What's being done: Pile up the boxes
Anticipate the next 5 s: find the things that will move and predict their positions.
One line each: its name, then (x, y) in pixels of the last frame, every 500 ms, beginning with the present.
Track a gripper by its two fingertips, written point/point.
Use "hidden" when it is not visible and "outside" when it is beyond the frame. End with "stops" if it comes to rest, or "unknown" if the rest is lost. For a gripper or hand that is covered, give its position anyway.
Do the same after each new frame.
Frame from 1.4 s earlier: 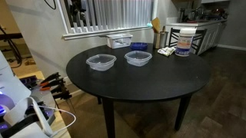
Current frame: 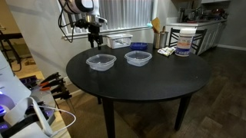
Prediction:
clear plastic container: (101, 62) (101, 62) (101, 62) (102, 55) (103, 46) (110, 38) (120, 34) (131, 38) (133, 46) (134, 50) (133, 50)
gripper: (99, 49)/(93, 48) (101, 60)/(95, 57) (99, 62)/(96, 60) (99, 61)/(98, 61) (99, 48)/(98, 48) (104, 36)/(104, 36) (117, 32)/(116, 32) (128, 36)/(127, 36) (130, 44)/(130, 44) (132, 49)/(131, 49) (131, 49)/(131, 48)

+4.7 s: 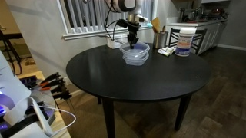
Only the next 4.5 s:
clear plastic container: (135, 51) (132, 49) (130, 49) (129, 48) (133, 46) (135, 45) (136, 45) (137, 44) (136, 56) (136, 57)
gripper: (132, 49)/(132, 49) (130, 48)/(130, 48) (123, 50)/(123, 50) (123, 50)/(122, 50) (126, 48)/(126, 48) (128, 48)/(128, 48) (130, 47)/(129, 47) (129, 47)/(129, 47) (131, 47)/(126, 48) (132, 46)/(123, 47)

